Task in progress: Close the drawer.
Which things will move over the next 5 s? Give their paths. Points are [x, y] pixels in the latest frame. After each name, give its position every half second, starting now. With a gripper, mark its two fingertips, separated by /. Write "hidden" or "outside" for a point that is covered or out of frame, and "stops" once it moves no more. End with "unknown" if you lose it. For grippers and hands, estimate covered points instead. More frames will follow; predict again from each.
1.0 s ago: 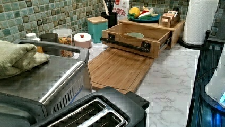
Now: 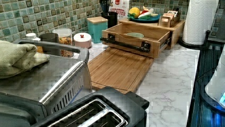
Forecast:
wooden drawer with black handle: [136, 39] [136, 39] [136, 39] [136, 39] [136, 39] [137, 39] [139, 38] [140, 37] [142, 36] [145, 34] [148, 33]
light green bowl: [135, 36] [135, 36] [135, 36] [135, 36] [135, 36] [136, 36] [138, 35] [140, 34] [141, 33] hidden hidden
black robot gripper: [107, 15]/[108, 15] [107, 30]/[109, 29] [109, 43]/[111, 42] [110, 46]/[112, 45] [111, 49]/[113, 49] [114, 50]/[116, 49] [117, 48]/[119, 47] [121, 46]/[123, 46] [125, 44]/[127, 44] [129, 42]/[131, 41] [133, 39]/[135, 39]

